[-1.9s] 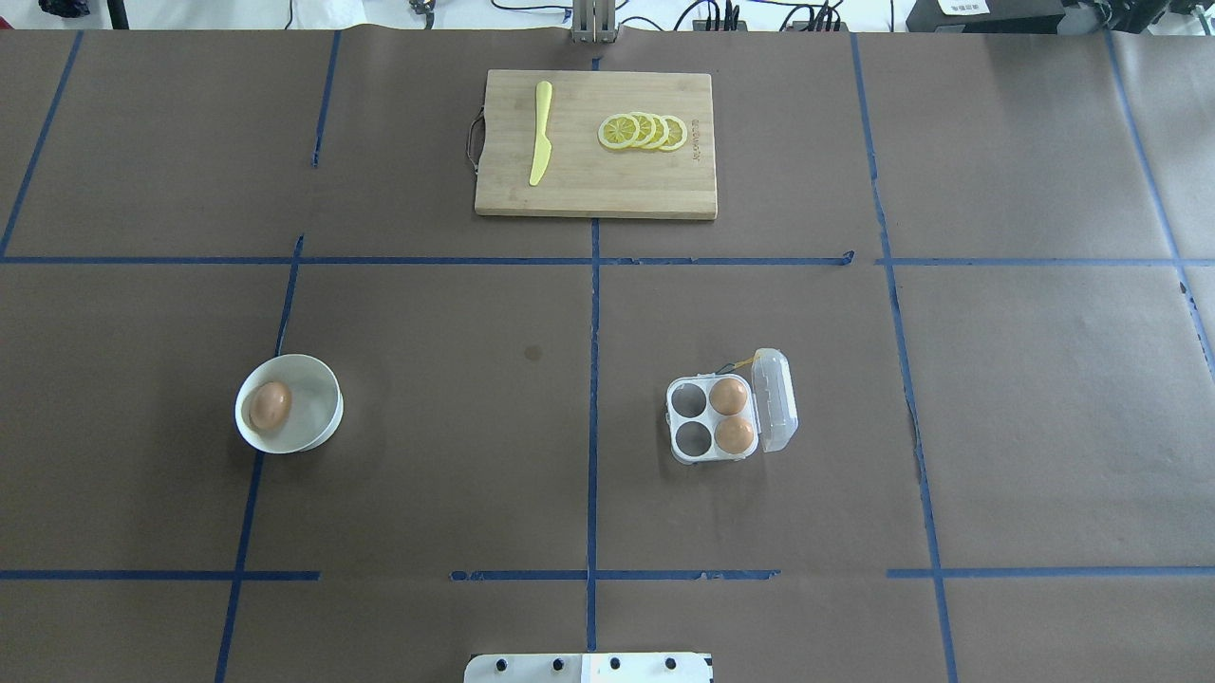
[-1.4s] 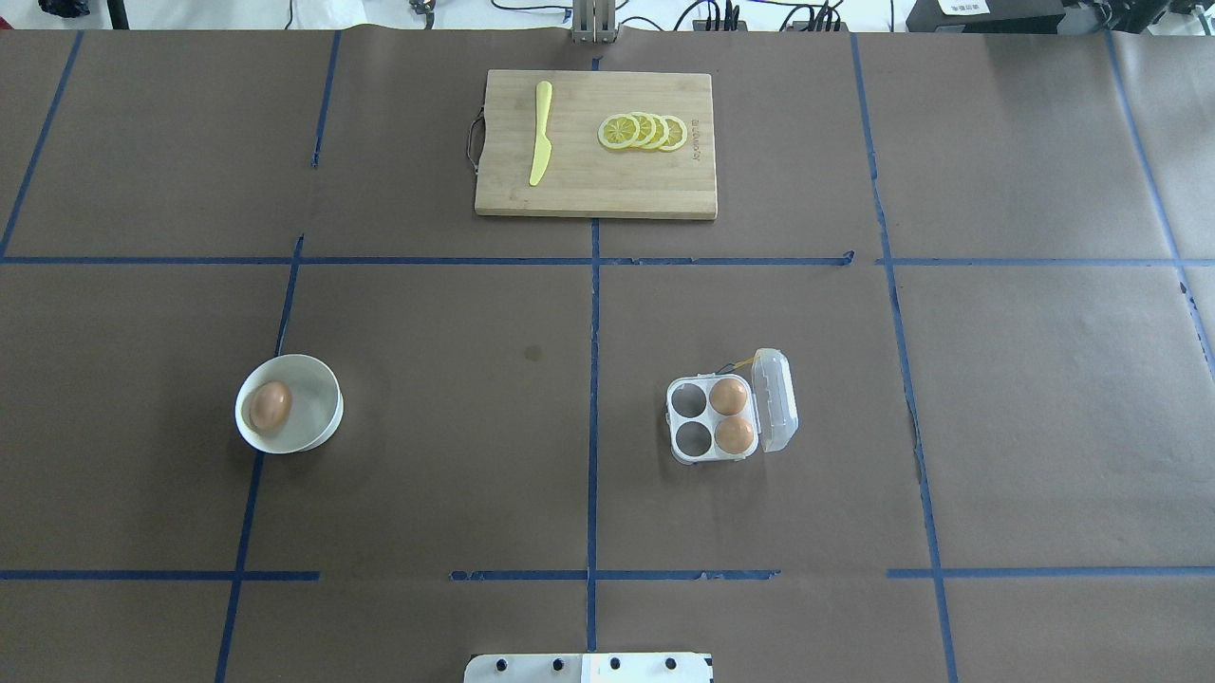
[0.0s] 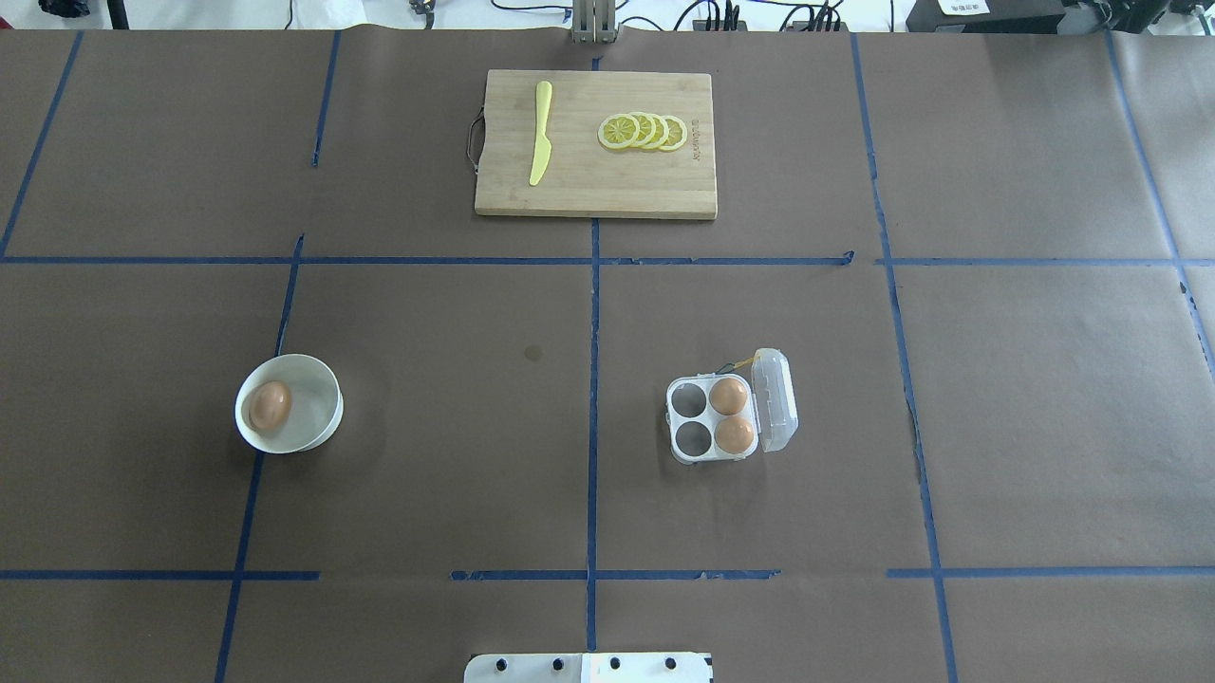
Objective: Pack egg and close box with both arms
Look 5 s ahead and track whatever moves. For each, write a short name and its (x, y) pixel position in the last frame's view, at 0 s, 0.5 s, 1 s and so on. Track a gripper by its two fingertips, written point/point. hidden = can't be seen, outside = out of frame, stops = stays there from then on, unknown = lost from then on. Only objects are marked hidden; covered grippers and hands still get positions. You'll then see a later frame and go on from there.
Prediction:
robot's left gripper: outside outside (97, 304)/(174, 319) (225, 380)/(308, 387) (250, 412)/(321, 417) (250, 414)/(315, 419) stops

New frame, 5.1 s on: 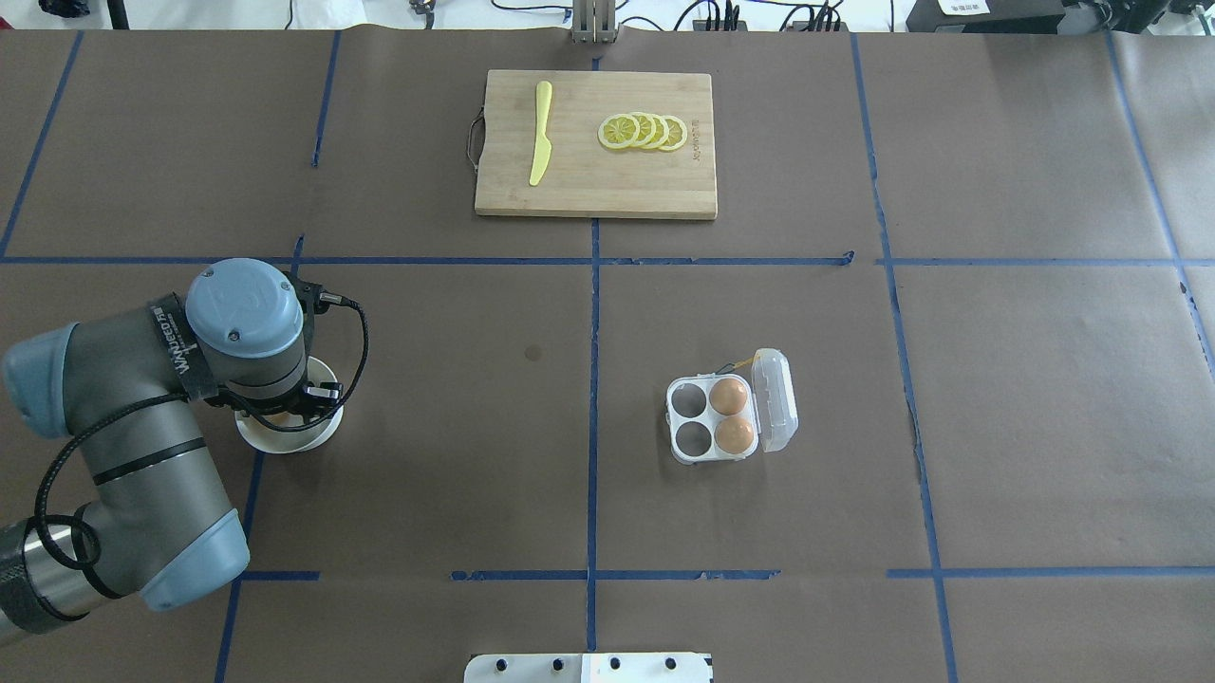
brown egg: (273, 404) (279, 404) (281, 404) (287, 400) (286, 393) (279, 373) (277, 350) (408, 359) (563, 387) (650, 376) (686, 391)
robot's left gripper: (251, 411)/(308, 418) (252, 412)/(304, 418) (262, 412)/(300, 416) (269, 408)/(308, 413) (269, 403)/(308, 407) (258, 384)/(298, 388) (264, 355)/(305, 359) (387, 364)/(427, 369) (543, 388)/(581, 400) (632, 380)/(666, 399) (673, 385)/(703, 409)

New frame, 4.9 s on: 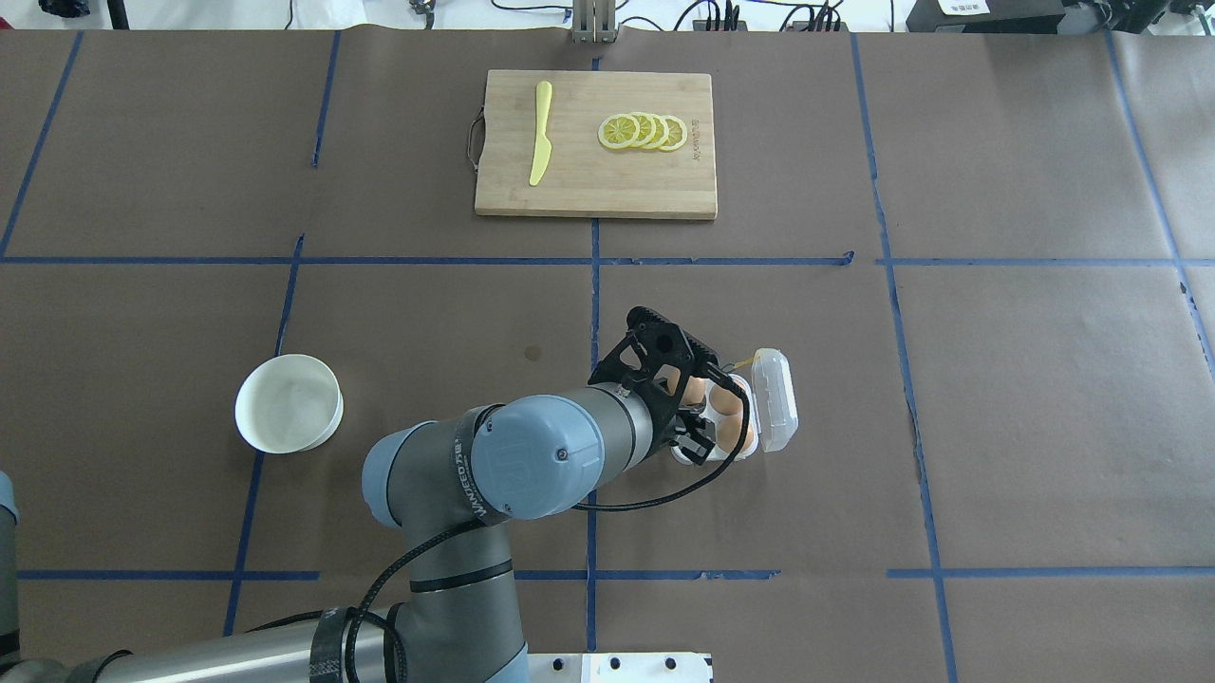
brown egg: (685, 387) (690, 418) (693, 431) stops
robot's left gripper: (671, 386)/(702, 409) (678, 396)/(708, 420) (679, 403)/(709, 428) (675, 403)/(709, 431) (665, 395)/(726, 443) (643, 361)/(706, 407) (537, 275)/(599, 315) (418, 230)/(479, 263) (348, 213)/(410, 243) (294, 206)/(357, 232) (241, 189)/(308, 215)
robot's right gripper: outside outside outside outside outside (1201, 267)/outside (1084, 272)/(1155, 273) (1028, 276)/(1098, 281) (1015, 280)/(1085, 286) (995, 290)/(1064, 296) (951, 314)/(1019, 322)

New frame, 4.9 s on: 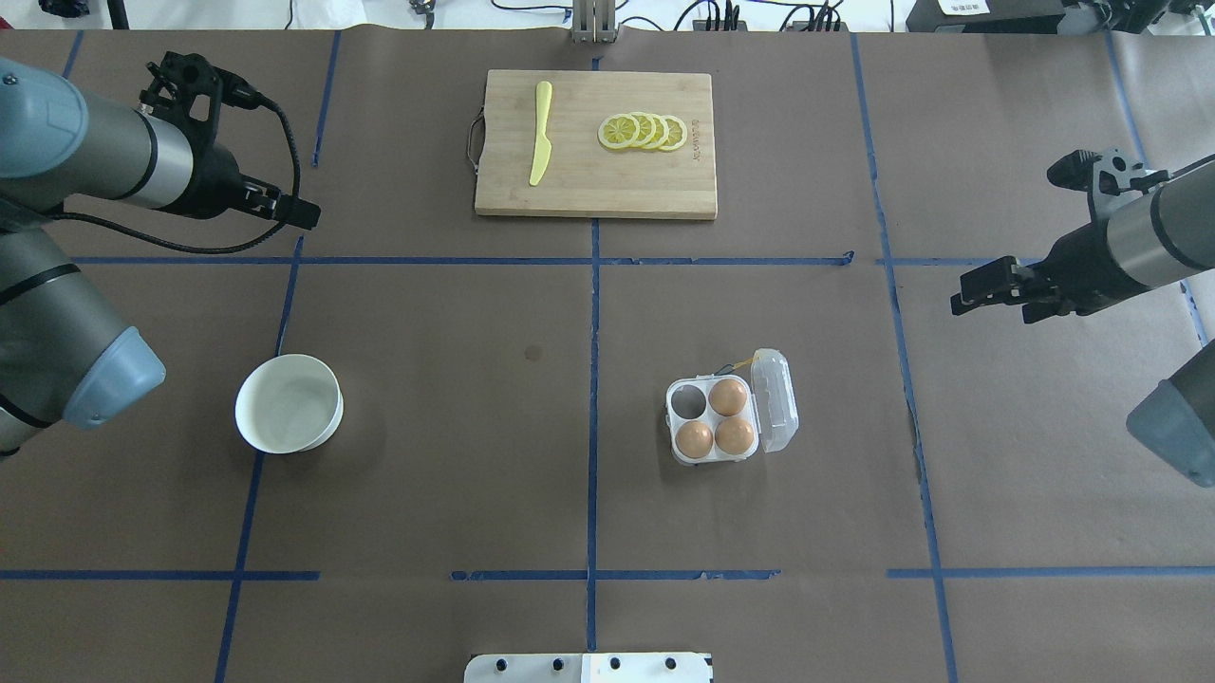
robot's left gripper: (248, 193)/(314, 218) (201, 175)/(267, 203) (196, 176)/(263, 204) (195, 177)/(262, 204) (183, 174)/(250, 201) (57, 150)/(125, 184) outside outside outside outside outside
robot's right gripper: (957, 310)/(1024, 318) (894, 369)/(962, 375) (825, 411)/(893, 418) (713, 426)/(783, 437) (707, 399)/(780, 415) (832, 301)/(905, 325) (1041, 245)/(1111, 255) outside outside outside outside

